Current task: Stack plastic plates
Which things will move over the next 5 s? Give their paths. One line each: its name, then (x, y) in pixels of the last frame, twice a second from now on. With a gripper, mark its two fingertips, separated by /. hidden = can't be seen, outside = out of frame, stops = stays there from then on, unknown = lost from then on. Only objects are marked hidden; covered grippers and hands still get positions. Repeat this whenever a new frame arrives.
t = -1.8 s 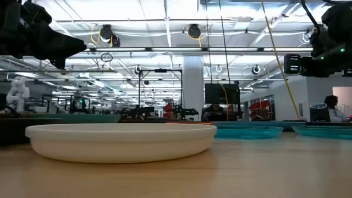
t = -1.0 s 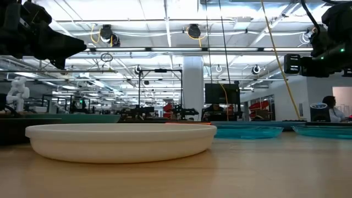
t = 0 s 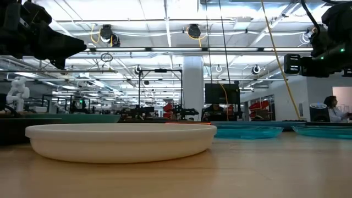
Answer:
robot's left gripper: (86, 47)/(83, 43) (86, 47)/(83, 43) (86, 47)/(83, 43) (86, 47)/(83, 43) (86, 33)/(83, 29) (87, 30)/(87, 25) (85, 20)/(84, 15) outside outside (143, 1)/outside (140, 14)/(141, 11)
robot's right gripper: (302, 73)/(302, 73) (302, 73)/(302, 73) (301, 72)/(302, 72) (258, 50)/(258, 50) (243, 26)/(243, 26) (234, 15)/(234, 15) (233, 1)/(233, 1) outside outside outside outside

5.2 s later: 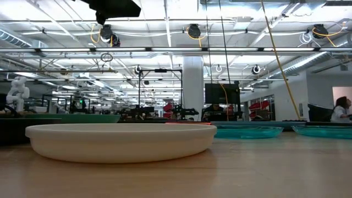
robot's left gripper: (139, 15)/(140, 11) (139, 17)/(140, 14) (139, 17)/(140, 14) (149, 55)/(150, 52) (124, 93)/(126, 92) (118, 74)/(119, 71) (106, 60)/(106, 58) (92, 75)/(93, 75) (93, 77)/(94, 77) (95, 80)/(96, 80) (97, 97)/(98, 97)

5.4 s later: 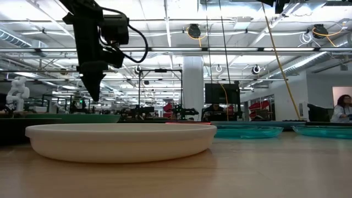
robot's left gripper: (96, 100)/(97, 101) (96, 101)/(96, 101) (90, 102)/(90, 102) (84, 102)/(83, 102) (81, 102)/(80, 102) (72, 102)/(70, 101) (85, 102)/(82, 102) (81, 117)/(79, 120) (88, 117)/(87, 120) (87, 119)/(87, 122) (84, 126)/(84, 129)

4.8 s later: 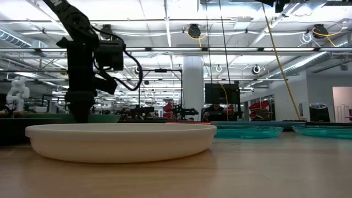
green plastic plate: (72, 120) (79, 117) (106, 100) (149, 73) (187, 60) (214, 67) (226, 79) (236, 91) (244, 101) (243, 103) (242, 104)
robot's left gripper: (85, 125)/(84, 129) (83, 123)/(83, 124) (106, 99)/(106, 99) (141, 68)/(141, 69) (175, 62)/(175, 62) (203, 65)/(203, 65) (218, 83)/(218, 83) (231, 89)/(231, 90) (233, 99)/(233, 99) (233, 98)/(233, 99) (239, 93)/(238, 94)

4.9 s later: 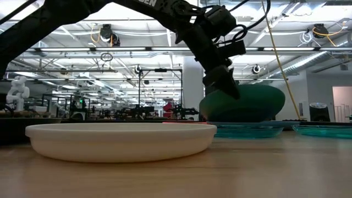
green plastic plate: (242, 104) (243, 103) (241, 104) (240, 107) (240, 107) (239, 106) (241, 110) (245, 117) stops
robot's left gripper: (238, 94)/(237, 95) (240, 93)/(240, 94) (240, 93)/(240, 94) (238, 94)/(238, 95) (239, 93)/(240, 94) (241, 91)/(241, 92) (241, 90)/(242, 91) (237, 89)/(239, 93) (203, 73)/(205, 73) (176, 65)/(176, 61) (125, 53)/(120, 46)
robot's right gripper: outside outside outside outside outside outside outside outside outside outside (236, 6)/(236, 6)

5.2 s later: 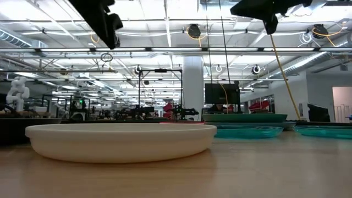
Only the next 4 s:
robot's left gripper: (111, 48)/(102, 39) (104, 35)/(87, 29) (104, 33)/(94, 30) (102, 10)/(99, 7) (101, 11)/(100, 8) (99, 15)/(99, 11) (94, 21)/(94, 18) stops
robot's right gripper: (230, 12)/(230, 12) outside outside (142, 29)/(142, 29) (124, 50)/(124, 50) (125, 71)/(125, 71) (124, 74)/(128, 77) (152, 117)/(157, 117) (143, 136)/(149, 134)

